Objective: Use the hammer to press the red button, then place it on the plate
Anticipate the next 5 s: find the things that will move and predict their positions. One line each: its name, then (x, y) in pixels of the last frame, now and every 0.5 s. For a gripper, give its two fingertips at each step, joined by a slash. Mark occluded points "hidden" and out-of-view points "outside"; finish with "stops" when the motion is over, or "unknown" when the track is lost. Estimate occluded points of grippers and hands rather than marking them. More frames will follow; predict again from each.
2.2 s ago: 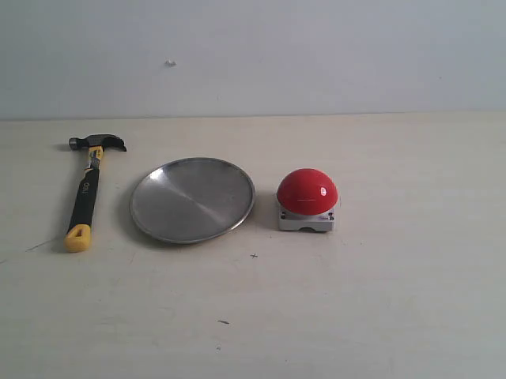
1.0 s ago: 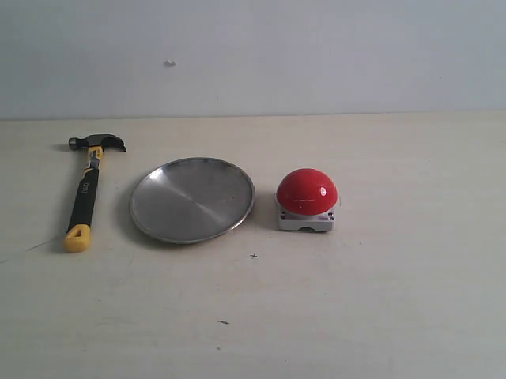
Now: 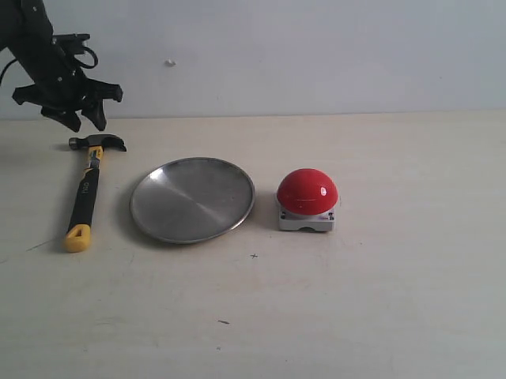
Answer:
black and yellow claw hammer: (87, 192) (87, 192) (87, 192) (87, 192) (87, 192) (86, 192) (85, 184) (88, 165) (88, 136) (87, 106) (60, 101)
robot's left gripper: (78, 128)/(105, 127) (82, 149)/(108, 147) (82, 158)/(108, 156) (81, 168)/(107, 166) (79, 167)/(106, 165) (82, 169)/(107, 167) (87, 165)/(105, 164) (93, 143)/(110, 141) (85, 116)/(103, 114) (95, 105)/(113, 104) (76, 72)/(96, 70)

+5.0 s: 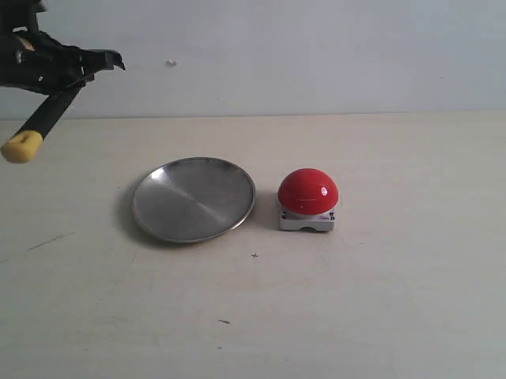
black and yellow claw hammer: (60, 101) (67, 119) (73, 116) (86, 112) (96, 103) (88, 94) (85, 92) (86, 92) (87, 92) stops
robot's left gripper: (76, 72)/(96, 70) (89, 65)/(111, 63) (85, 42)/(108, 38) (112, 34)/(131, 30) (124, 22)/(144, 18) (109, 8)/(132, 7) (109, 9)/(133, 11) (110, 10)/(133, 11) (114, 9)/(137, 10) (115, 9)/(138, 10) (125, 5)/(148, 9)
robot's right gripper: outside outside outside outside (275, 118)/(275, 118) (112, 142)/(124, 142) (73, 125)/(114, 128) (65, 105)/(107, 109) (44, 112)/(88, 116) (45, 105)/(86, 110) (49, 98)/(88, 105)

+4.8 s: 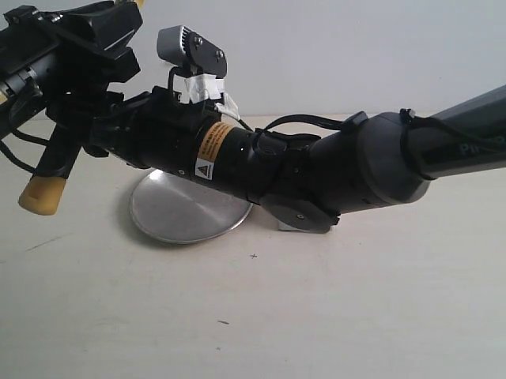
black and yellow claw hammer: (89, 92) (92, 90) (103, 91) (113, 97) (136, 95) (206, 66) (301, 63) (360, 81) (410, 154) (391, 171) (372, 189)
robot's left gripper: (119, 9)/(141, 11) (125, 5)/(148, 8) (125, 8)/(148, 11) (117, 3)/(156, 7) outside/(142, 3) outside outside outside outside outside outside
robot's right gripper: (49, 100)/(89, 106) (53, 96)/(79, 101) (69, 99)/(89, 105) (74, 109)/(94, 114) (88, 117)/(109, 121) (188, 61)/(210, 65) (271, 67)/(295, 66) (331, 93)/(355, 92) (385, 173)/(410, 170) (390, 239)/(414, 233) (352, 207)/(374, 202)

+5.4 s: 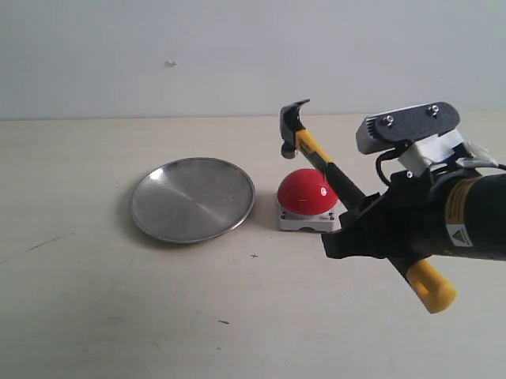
black and yellow claw hammer: (357, 203) (362, 216) (365, 225) (300, 117) (217, 134) (212, 153) (208, 172) (203, 190) (198, 202) stops
robot's right gripper: (340, 220)/(361, 213) (341, 189)/(362, 184) (350, 247)/(370, 240) (279, 140)/(297, 141) (199, 150)/(215, 155) (184, 183)/(200, 188) (188, 191)/(203, 197) (184, 202)/(198, 209) (186, 188)/(212, 195) (220, 161)/(220, 161) (277, 125)/(277, 125)

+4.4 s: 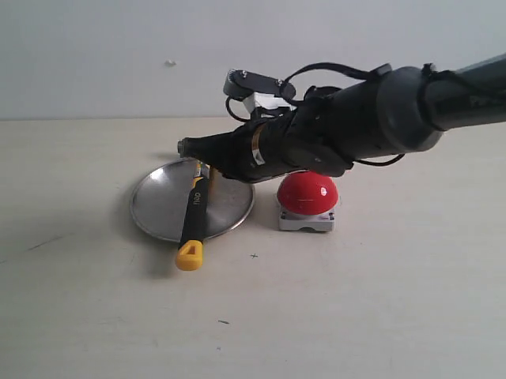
robot's right gripper: (220, 165)/(224, 165) (246, 126)/(246, 126) (457, 167)/(457, 167) outside outside outside outside outside stops

